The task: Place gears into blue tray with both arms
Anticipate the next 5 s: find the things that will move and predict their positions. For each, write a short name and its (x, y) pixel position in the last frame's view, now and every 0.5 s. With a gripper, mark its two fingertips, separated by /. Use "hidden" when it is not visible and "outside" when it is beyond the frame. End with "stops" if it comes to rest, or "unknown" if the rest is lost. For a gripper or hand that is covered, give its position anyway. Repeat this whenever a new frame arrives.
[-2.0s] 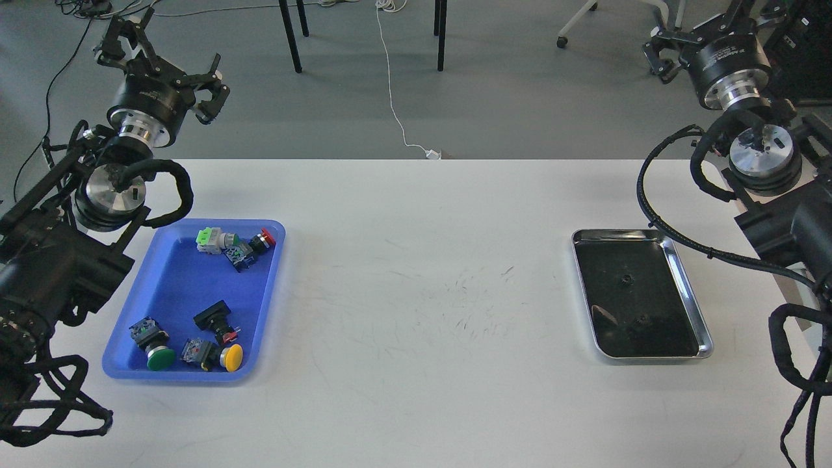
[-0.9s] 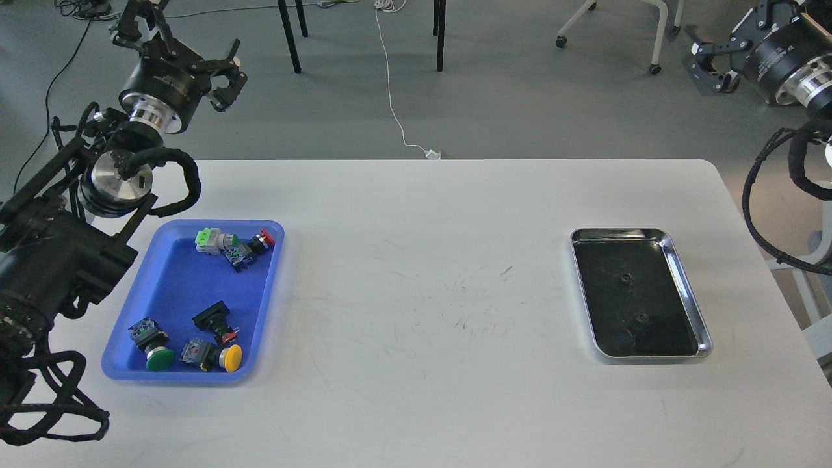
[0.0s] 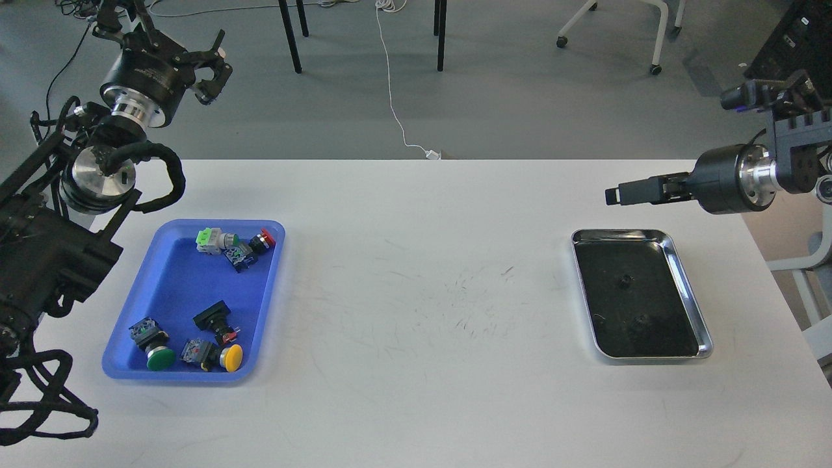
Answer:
small black gear: (625, 279) (625, 279) (625, 279) (625, 279) (610, 272) (541, 232) (415, 305) (420, 316) stops
robot's left gripper: outside/(216, 32) outside/(211, 29) outside/(209, 28) outside/(201, 27) outside/(198, 26) outside/(188, 24) outside/(158, 16) outside/(146, 15) outside/(172, 37) (286, 11)/(286, 64) (411, 207)/(374, 188)
robot's right gripper: (609, 195)/(652, 191) (619, 269)/(649, 252) (625, 290)/(650, 275) (620, 284)/(643, 270) (624, 281)/(629, 278) (544, 229)/(548, 226) (413, 301)/(417, 297) (415, 324)/(432, 307) (394, 246)/(430, 229) (559, 47)/(571, 86) (697, 77)/(654, 128)

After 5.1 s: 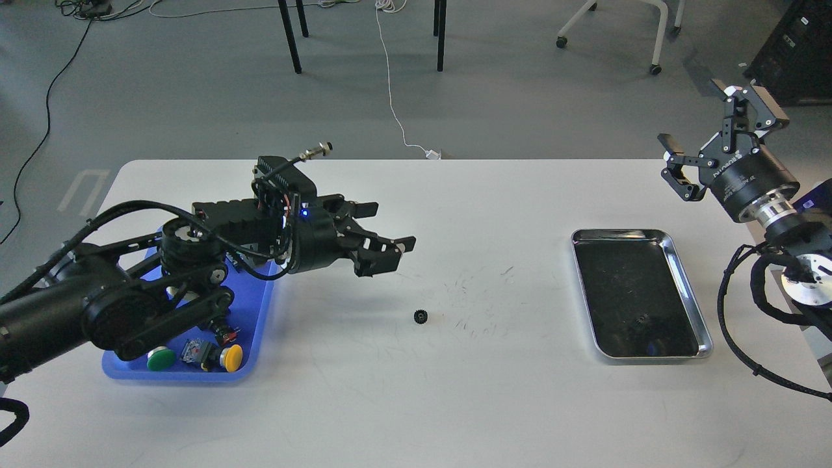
small black gear: (420, 316) (420, 316) (420, 316) (415, 310) (365, 263) (270, 278) (196, 300) stops
robot's left gripper: (413, 240)/(378, 211) (444, 329)/(420, 289) (444, 323)/(427, 298) (427, 313)/(423, 307) (379, 263)/(375, 259) (213, 269)/(207, 264) (220, 304)/(188, 279) (229, 168)/(194, 176) outside/(233, 36) outside/(225, 26) outside/(218, 25)
robot's right gripper: (712, 83)/(665, 132) (706, 94)/(657, 142) (700, 118)/(653, 165) (702, 113)/(654, 160) (705, 104)/(656, 152) (705, 97)/(655, 145) (706, 96)/(656, 144) (748, 64)/(699, 120) (667, 66)/(676, 104) (576, 240)/(613, 222) (623, 330)/(650, 301)

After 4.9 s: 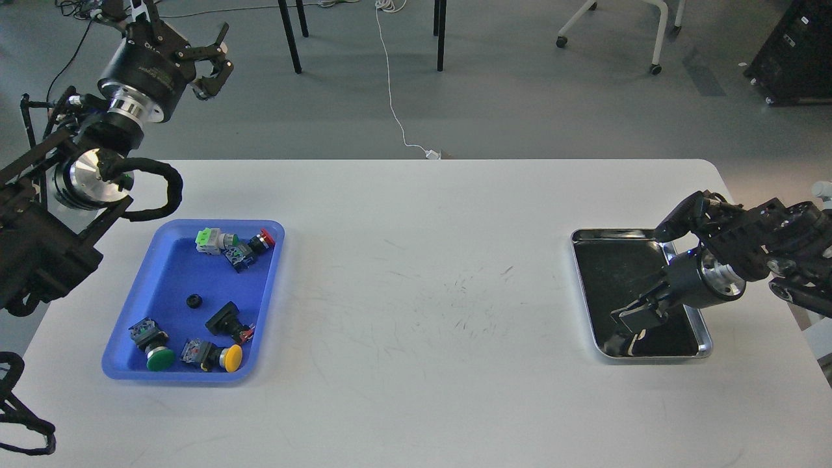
small black gear: hidden (641, 321) (634, 315) (588, 271) (443, 277) (416, 297) (399, 309) stops
robot's left gripper: outside/(219, 25) outside/(214, 23) outside/(213, 22) outside/(211, 21) outside/(216, 19) outside/(214, 18) outside/(206, 17) outside/(232, 17) (375, 15)/(355, 59) (464, 226)/(427, 201) (431, 306)/(411, 276)
robot's right gripper: (619, 321)/(648, 290) (626, 330)/(644, 311) (641, 325)/(649, 317) (585, 262)/(592, 254) (433, 288)/(440, 280) (395, 316)/(405, 303) (393, 297)/(417, 269) (475, 124)/(505, 133) (638, 36)/(630, 86) (761, 63)/(695, 101) (755, 103)/(685, 135)

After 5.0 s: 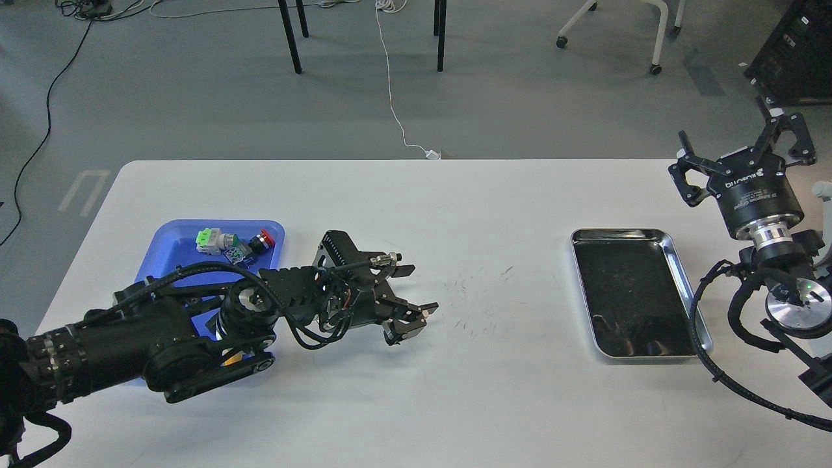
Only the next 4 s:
small black gear: (399, 309) (399, 309) (392, 305) (325, 286) (228, 261) (192, 268) (196, 280) stops
robot's left gripper: (435, 306)/(413, 274) (421, 310)/(409, 293) (403, 310)/(395, 298) (386, 284)/(382, 279) (247, 230)/(240, 225) (207, 269)/(190, 260) (211, 235)/(167, 227) (151, 21)/(162, 75) (120, 17)/(180, 62)
robot's right gripper: (756, 101)/(686, 132) (754, 109)/(685, 140) (755, 108)/(686, 140) (761, 99)/(691, 132) (766, 91)/(695, 125) (757, 77)/(687, 115) (760, 75)/(689, 113) outside/(750, 40) (767, 55)/(700, 90)

